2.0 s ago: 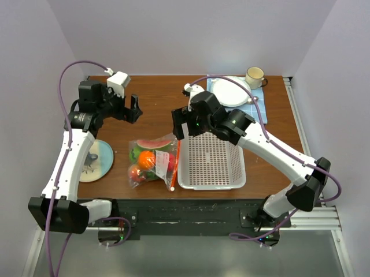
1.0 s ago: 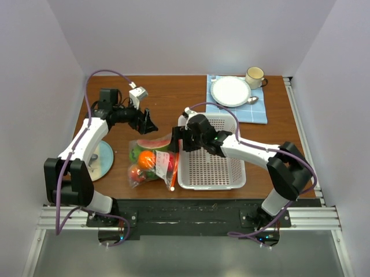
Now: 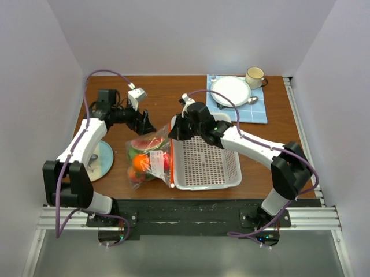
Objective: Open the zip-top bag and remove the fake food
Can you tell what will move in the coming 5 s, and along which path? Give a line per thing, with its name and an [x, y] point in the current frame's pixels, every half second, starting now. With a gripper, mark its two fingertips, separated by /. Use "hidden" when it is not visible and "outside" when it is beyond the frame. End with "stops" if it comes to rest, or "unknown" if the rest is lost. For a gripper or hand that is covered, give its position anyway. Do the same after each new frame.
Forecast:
clear zip-top bag of fake food: [150, 157] [152, 128] [157, 131] [156, 132] [154, 131] [154, 130] [154, 130] [153, 132] [152, 135] [151, 137] [150, 139]
red fake apple: [163, 160] [160, 129] [163, 133] [161, 134] [159, 132] [157, 131] [156, 130] [154, 130] [153, 133] [152, 135] [152, 137]
robot's left gripper: [145, 119]/[155, 129] [135, 115]/[148, 133] [137, 139]/[150, 153] [141, 131]/[152, 147] [143, 128]/[154, 144] [146, 128]/[158, 144] [146, 136]/[158, 150] [146, 140]/[146, 140] [138, 132]/[140, 135] [135, 138]/[135, 138] [137, 138]/[137, 138]
robot's right gripper: [170, 135]/[170, 135] [170, 108]/[170, 108] [174, 111]/[174, 111] [169, 110]/[169, 110] [167, 112]/[167, 112] [156, 106]/[156, 106] [153, 107]/[153, 107] [154, 108]/[154, 108] [170, 115]/[170, 115] [168, 118]/[171, 116] [159, 130]/[168, 107]

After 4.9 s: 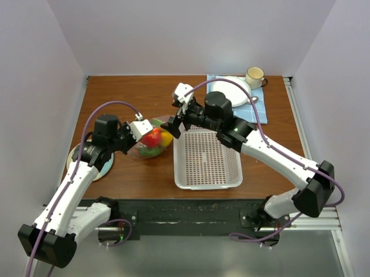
clear zip-top bag of fake food: [150, 138] [148, 140] [148, 140] [147, 140] [143, 141] [146, 156] stops
red fake apple: [151, 137] [153, 135] [151, 132] [150, 131] [148, 141] [155, 162] [154, 164] [153, 164] [153, 164] [151, 164] [150, 163]
robot's left gripper: [136, 138]/[136, 138] [140, 132]/[140, 132] [139, 133]/[139, 133] [139, 129]/[139, 129] [135, 114]/[140, 121] [129, 119]/[132, 121] [139, 137]/[141, 140] [145, 135]/[146, 137] [150, 133]/[152, 135] [153, 135]/[154, 137] [154, 135]/[155, 138]
robot's right gripper: [161, 125]/[172, 105] [159, 136]/[164, 113] [151, 130]/[152, 118] [149, 122]/[149, 121] [160, 137]/[161, 136] [155, 143]/[160, 121] [163, 167]/[164, 144] [165, 153]/[172, 131] [167, 164]/[166, 144] [154, 180]/[149, 160] [146, 182]/[143, 172]

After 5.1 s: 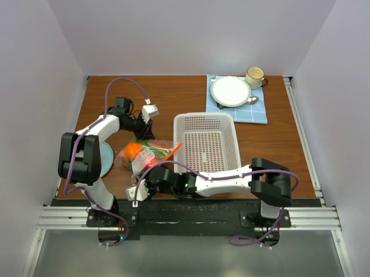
clear zip-top bag of fake food: [146, 158] [144, 148] [145, 133] [147, 132] [145, 133] [143, 134] [142, 131] [145, 134] [148, 135] [148, 136] [149, 139]
red fake apple: [150, 163] [149, 146] [152, 129] [148, 129] [147, 130] [146, 131] [145, 128] [149, 130] [152, 131] [152, 132] [152, 136]
robot's left gripper: [154, 136]/[155, 138] [143, 122]/[149, 132] [120, 112]/[127, 125] [126, 118]/[131, 133] [125, 112]/[130, 127] [132, 111]/[134, 122] [137, 115]/[137, 115] [139, 119]/[139, 119] [140, 120]/[140, 120] [141, 121]/[141, 121] [141, 119]/[141, 124]
robot's right gripper: [144, 180]/[142, 171] [142, 147]/[142, 147] [149, 120]/[149, 120] [139, 116]/[139, 116] [138, 117]/[138, 117] [137, 116]/[137, 116] [144, 118]/[145, 117] [134, 115]/[140, 101] [130, 120]/[133, 109] [130, 113]/[132, 110] [131, 114]/[132, 112]

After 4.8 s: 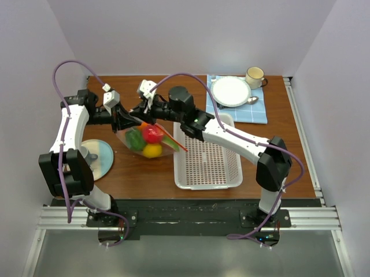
clear zip-top bag of fake food: [149, 137] [149, 143] [148, 139] [139, 131] [134, 127] [139, 137] stops
red fake apple: [153, 134] [151, 140] [150, 137] [142, 129] [137, 126] [142, 137] [142, 139] stops
robot's left gripper: [141, 122]/[141, 122] [142, 120]/[142, 121] [141, 118]/[141, 118] [131, 109]/[131, 109] [124, 104]/[124, 104] [136, 123]/[136, 123] [135, 123]/[135, 123] [135, 124]/[135, 124] [135, 124]/[135, 124] [136, 125]/[136, 126] [136, 128]/[136, 128]
robot's right gripper: [131, 113]/[131, 111] [133, 115]/[134, 114] [138, 118]/[139, 116] [155, 128]/[156, 126] [168, 144]/[172, 138] [152, 127]/[163, 112] [150, 134]/[160, 120] [152, 139]/[161, 127] [150, 140]/[159, 128] [148, 139]/[156, 128] [152, 135]/[159, 125]

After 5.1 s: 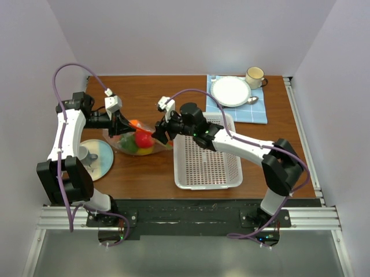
clear zip-top bag of fake food: [138, 138] [138, 139] [139, 140] [138, 139] [137, 143] [140, 151] [141, 153] stops
red fake apple: [144, 139] [143, 141] [142, 142] [145, 142] [147, 150] [155, 162] [159, 165] [158, 161] [156, 156] [152, 161] [155, 164]
robot's left gripper: [136, 128]/[136, 129] [136, 128]/[136, 129] [136, 128]/[136, 129] [136, 127]/[137, 131] [115, 113]/[119, 119] [133, 131]/[136, 136] [134, 134]/[134, 134] [131, 135]/[131, 135] [129, 140]/[129, 140] [129, 142]/[129, 142] [132, 139]/[132, 139]
robot's right gripper: [152, 135]/[159, 125] [151, 135]/[158, 124] [151, 140]/[157, 130] [153, 134]/[153, 133] [155, 130]/[155, 130] [154, 156]/[154, 156] [152, 167]/[162, 149] [151, 181]/[162, 163] [149, 160]/[164, 150] [153, 163]/[164, 154] [142, 166]/[154, 154]

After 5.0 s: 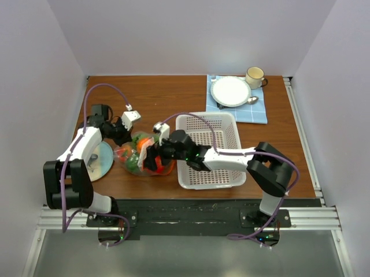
red fake apple: [156, 164] [155, 167] [154, 171] [178, 158] hidden [195, 147] [194, 148] [194, 147] [194, 147] [199, 146] [204, 145]
white perforated plastic basket: [210, 151] [211, 151] [211, 151] [211, 151] [211, 151] [211, 151] [211, 151] [211, 151] [212, 150] [217, 148] [223, 146]
robot's right gripper: [142, 165]/[154, 154] [151, 180]/[163, 165] [150, 181]/[158, 168] [172, 171]/[183, 157] [195, 155]/[213, 146] [177, 158]/[180, 155] [155, 176]/[163, 166] [144, 160]/[159, 145] [158, 155]/[162, 151] [171, 144]/[172, 144] [174, 150]/[176, 150]

